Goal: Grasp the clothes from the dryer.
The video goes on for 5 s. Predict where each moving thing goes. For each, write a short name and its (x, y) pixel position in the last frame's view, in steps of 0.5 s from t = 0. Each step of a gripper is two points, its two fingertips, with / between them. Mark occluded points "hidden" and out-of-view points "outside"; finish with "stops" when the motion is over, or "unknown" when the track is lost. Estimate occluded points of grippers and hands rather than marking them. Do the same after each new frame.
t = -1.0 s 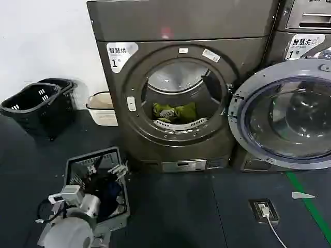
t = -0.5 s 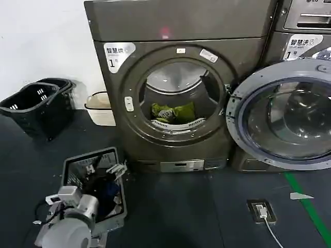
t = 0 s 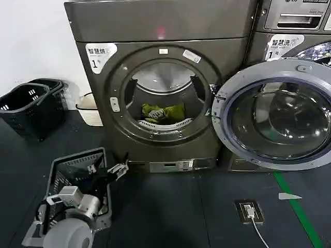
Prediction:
green garment: (163, 114) (157, 114) (148, 114) (145, 114) (144, 118) (143, 124) (142, 131) (141, 134) stops
gripper: (103, 154)/(128, 153) (103, 152)/(128, 152) (102, 153)/(127, 152) (102, 152)/(127, 151) (101, 151)/(126, 152) (100, 151)/(125, 151) (100, 150)/(125, 151) (105, 141)/(129, 143) (111, 130)/(134, 132) (126, 117)/(145, 122) (130, 132)/(146, 138)

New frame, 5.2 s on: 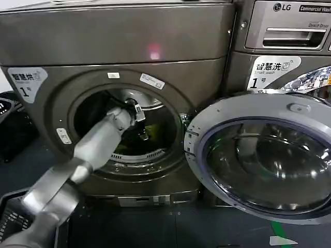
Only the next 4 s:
green garment: (141, 136) (141, 136) (141, 136) (142, 136) (142, 136) (143, 136) (145, 135) (143, 129) (141, 123)
gripper: (132, 138)/(146, 144) (128, 143)/(138, 148) (131, 144)/(138, 147) (133, 144)/(139, 147) (135, 144)/(139, 146) (139, 138)/(142, 140) (143, 129)/(146, 131) (135, 116)/(138, 117) (126, 104)/(129, 104)

